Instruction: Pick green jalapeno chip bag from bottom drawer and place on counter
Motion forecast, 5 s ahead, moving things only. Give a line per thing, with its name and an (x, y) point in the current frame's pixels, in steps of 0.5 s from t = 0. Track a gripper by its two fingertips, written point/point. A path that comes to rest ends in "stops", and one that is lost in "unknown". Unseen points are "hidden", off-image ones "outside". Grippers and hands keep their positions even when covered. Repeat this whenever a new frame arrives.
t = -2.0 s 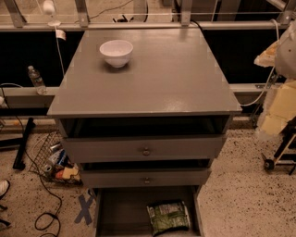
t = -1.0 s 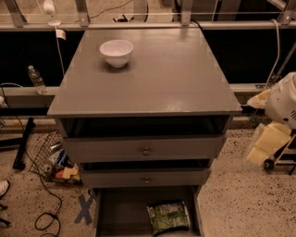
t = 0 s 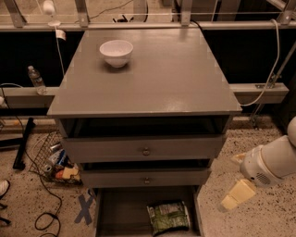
robot gripper: (231, 159)/(222, 210) (230, 164)/(220, 213) (227, 179)/(217, 223) (222, 190)/(212, 228) (216, 201)/(205, 230) (213, 200)/(202, 229) (205, 197)/(196, 227) (203, 196)/(195, 225) (198, 198)/(193, 229) (192, 200)/(189, 232) (188, 201)/(185, 233)

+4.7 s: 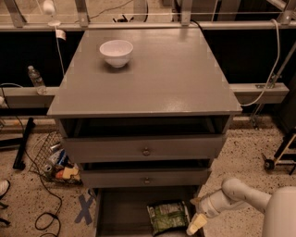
robot gripper: (191, 201)/(188, 233) (187, 200)/(183, 233) (184, 200)/(179, 233) (183, 198)/(177, 232) (181, 196)/(175, 231) (181, 196)/(174, 231) (184, 197)/(177, 232) (185, 199)/(178, 233) (182, 200)/(176, 234) (179, 202)/(174, 232) (177, 207)/(173, 227)

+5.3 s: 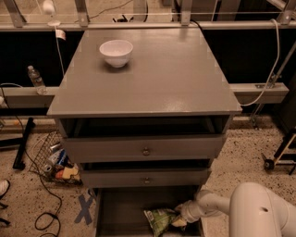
green jalapeno chip bag: (165, 220) (167, 218) (167, 215) (172, 216) (176, 214) (179, 213) (178, 213) (172, 212) (166, 210) (167, 205) (167, 200)
robot gripper: (175, 210)/(172, 224) (176, 210)/(174, 220) (176, 205)/(175, 215) (180, 205)/(179, 215) (185, 203)/(184, 213) (188, 202)/(188, 212) (187, 201)/(186, 212) (180, 197)/(181, 209) (173, 193)/(176, 206) (174, 188)/(177, 202) (174, 183)/(179, 197)

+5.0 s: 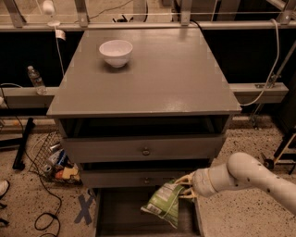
green jalapeno chip bag: (167, 200) (167, 193) (166, 186) (166, 179) (169, 172) (172, 164) (175, 156) (181, 140) (187, 118) (187, 100) (187, 83)
robot gripper: (174, 183)/(179, 197) (173, 176)/(178, 189) (172, 168)/(177, 182) (173, 161)/(178, 175) (178, 153)/(183, 168) (181, 145)/(186, 161) (184, 136)/(190, 153) (189, 121)/(196, 137) (196, 98)/(203, 115) (194, 80)/(203, 95) (193, 61)/(203, 76)

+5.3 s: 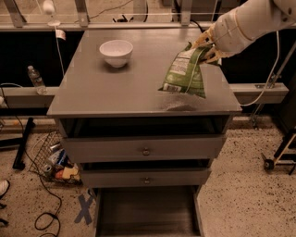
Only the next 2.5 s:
green jalapeno chip bag: (187, 71) (186, 71) (185, 72) (185, 76) (185, 80) (185, 82)
robot gripper: (191, 49)/(203, 62) (189, 49)/(201, 63) (186, 50)/(199, 63) (189, 41)/(207, 71) (191, 31)/(214, 80) (193, 25)/(219, 86)

